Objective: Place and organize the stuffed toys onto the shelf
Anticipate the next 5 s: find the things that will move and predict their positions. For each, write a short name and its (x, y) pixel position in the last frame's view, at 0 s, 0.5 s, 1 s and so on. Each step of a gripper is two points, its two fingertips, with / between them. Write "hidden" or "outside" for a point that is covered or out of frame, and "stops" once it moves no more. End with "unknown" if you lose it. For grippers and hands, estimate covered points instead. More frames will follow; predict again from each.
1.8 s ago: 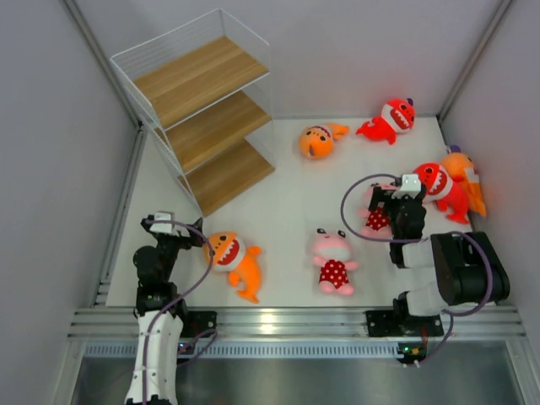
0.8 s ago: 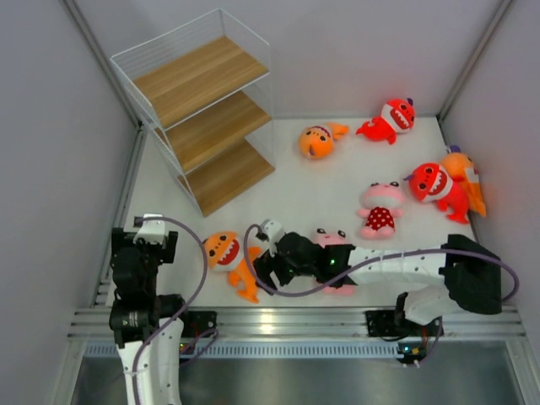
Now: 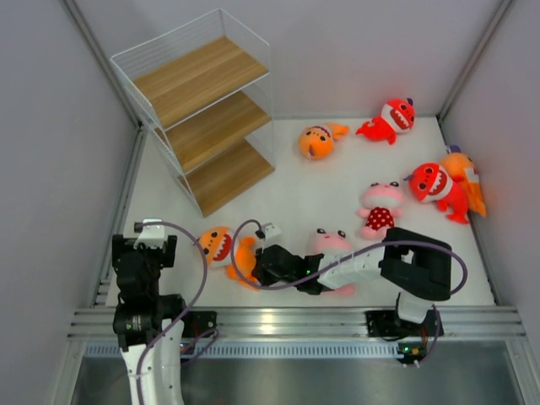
orange shark plush 1: (227, 255) (253, 199) (258, 140) (239, 112) (230, 110) (233, 104) stops
orange shark plush 2: (321, 140) (321, 140) (321, 140) (321, 140) (321, 140) (321, 140) (321, 141) (321, 143) (316, 157) (258, 184) (220, 196)
robot's left gripper: (126, 241)/(160, 241) (125, 241)/(160, 241) (130, 238)/(165, 240) (133, 220)/(169, 218) (159, 221)/(190, 221) (160, 220)/(191, 220) (161, 220)/(192, 220) (165, 220)/(194, 221) (171, 219)/(197, 223) (191, 211)/(217, 238) (188, 212)/(214, 238)
robot's right gripper: (253, 271)/(254, 271) (265, 218)/(266, 217) (261, 154)/(262, 153) (243, 139)/(244, 139) (246, 115)/(247, 114) (244, 131)/(266, 118) (311, 112)/(341, 103) (315, 146)/(331, 146) (334, 173)/(335, 173) (245, 195)/(246, 195) (217, 213)/(218, 213)

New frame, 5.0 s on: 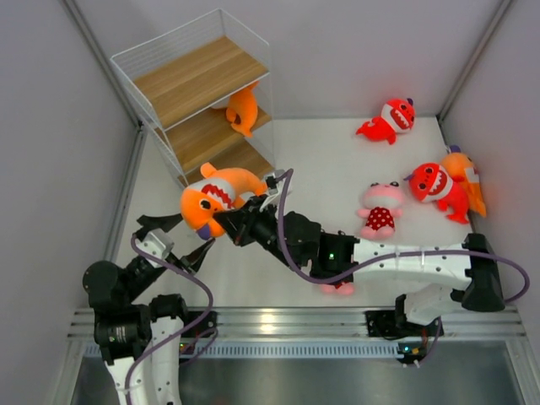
orange shark plush 2: (219, 197) (221, 200) (235, 215) (239, 226) (240, 224) (231, 167) (217, 136) (208, 133) (200, 130) (196, 128) (196, 128)
robot's left gripper: (189, 212)/(214, 237) (201, 223)/(202, 223) (214, 234)/(215, 236) (219, 244)/(220, 245) (207, 225)/(219, 244) (139, 212)/(175, 216) (127, 226)/(162, 220) (123, 227)/(158, 218) (125, 226)/(160, 218) stops
robot's right gripper: (216, 213)/(217, 213) (209, 228)/(229, 214) (284, 229)/(298, 190) (267, 217)/(266, 183) (265, 218)/(266, 217) (264, 174)/(265, 173) (239, 151)/(240, 151) (218, 142)/(225, 141) (201, 138)/(216, 138) (208, 140)/(240, 135) (337, 161)/(370, 161)

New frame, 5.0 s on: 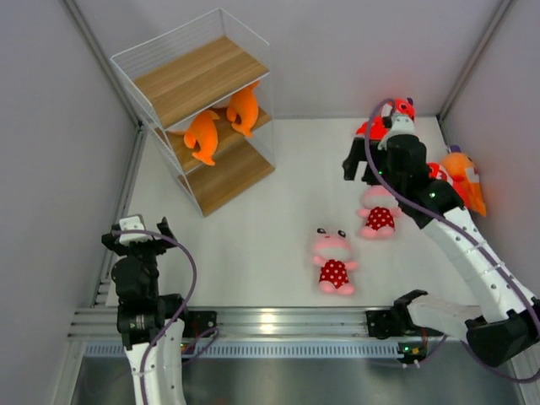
orange shark plush 3: (463, 178) (463, 178) (463, 178) (463, 178) (386, 139) (264, 200) (222, 224) (215, 228) (227, 237) (229, 240) (229, 240)
robot's left gripper: (129, 225)/(163, 218) (133, 224)/(167, 219) (139, 222)/(173, 219) (144, 221)/(177, 219) (141, 213)/(179, 217) (178, 221)/(211, 244) (185, 219)/(213, 244) (202, 235)/(202, 236) (211, 244)/(212, 245) stops
robot's right gripper: (346, 162)/(379, 164) (431, 149)/(460, 162) (437, 154)/(467, 158) (456, 160)/(457, 160) (409, 110)/(411, 110) (248, 205)/(248, 204) (210, 223)/(210, 221) (207, 250)/(209, 215) (263, 209)/(262, 176) (251, 241)/(242, 216) (238, 252)/(235, 243)

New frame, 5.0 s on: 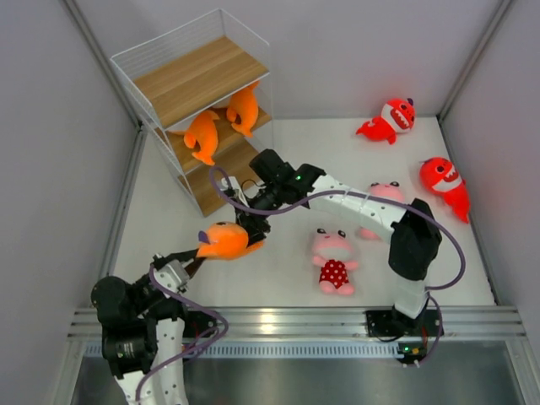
orange shark plush 2: (196, 128) (196, 128) (196, 128) (196, 128) (196, 128) (193, 131) (186, 136) (184, 137) (193, 132) (190, 132) (185, 131)
orange shark plush 3: (229, 240) (226, 205) (256, 155) (242, 116) (231, 133) (232, 120) (222, 119) (222, 119) (239, 121) (244, 114) (234, 116)
robot's left gripper: (211, 246)/(212, 247) (183, 222)/(212, 247) (168, 218)/(202, 237) (153, 215)/(189, 226) (144, 217)/(179, 223) (137, 217)/(173, 221) stops
robot's right gripper: (236, 250)/(234, 244) (246, 210)/(246, 209) (287, 165)/(288, 164) (258, 134)/(260, 133) (253, 146)/(254, 146) (252, 126)/(253, 125) (236, 127)/(237, 126) (231, 128)/(232, 127) (258, 132)/(259, 131) (263, 122)/(264, 121) (243, 124)/(249, 119)

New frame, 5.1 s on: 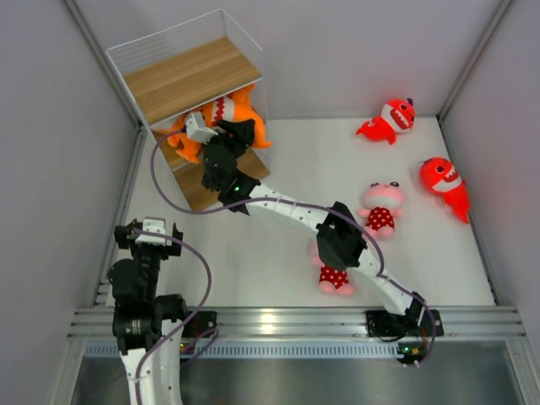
orange shark plush 3: (231, 116) (228, 120) (227, 122) (223, 125) (221, 127) (219, 135) (220, 132) (222, 131) (219, 131) (219, 128) (224, 117)
robot's left gripper: (137, 219)/(173, 223) (137, 219)/(173, 223) (137, 219)/(173, 223) (140, 218)/(176, 223) (176, 198)/(201, 210) (216, 178)/(236, 202) (220, 160)/(240, 183) (230, 165)/(241, 181) (238, 174)/(238, 174) (237, 166)/(237, 166) (215, 170)/(232, 191)
robot's right gripper: (238, 130)/(250, 121) (226, 126)/(246, 114) (227, 123)/(248, 111) (229, 124)/(238, 119) (229, 121)/(231, 121) (228, 130)/(230, 130) (231, 133)/(232, 133) (231, 129)/(232, 130) (217, 134)/(239, 138) (233, 156)/(246, 156) (231, 134)/(232, 133)

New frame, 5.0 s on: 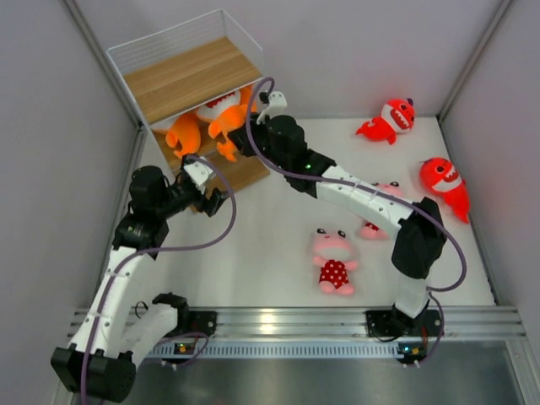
orange shark plush 3: (224, 117) (214, 113) (208, 116) stops
red shark plush 1: (389, 121) (389, 121) (389, 121) (389, 121) (389, 121) (389, 121) (389, 121) (388, 120) (380, 120) (370, 125) (305, 129)
robot's left gripper: (215, 170)/(232, 191) (180, 199)/(203, 217) (170, 205)/(195, 219) (175, 211)/(201, 225) (178, 213)/(204, 228) (176, 213)/(203, 228) (174, 215)/(201, 229) (170, 216)/(197, 228) (165, 213)/(192, 225) (170, 210)/(196, 222) (172, 206)/(202, 219)
robot's right gripper: (231, 133)/(232, 133) (222, 125)/(223, 125) (208, 125)/(209, 125) (206, 131)/(218, 127) (202, 131)/(228, 122) (232, 149)/(261, 136) (374, 142)/(401, 149) (380, 123)/(398, 137) (381, 126)/(382, 128) (370, 139)/(371, 140) (293, 173)/(294, 172)

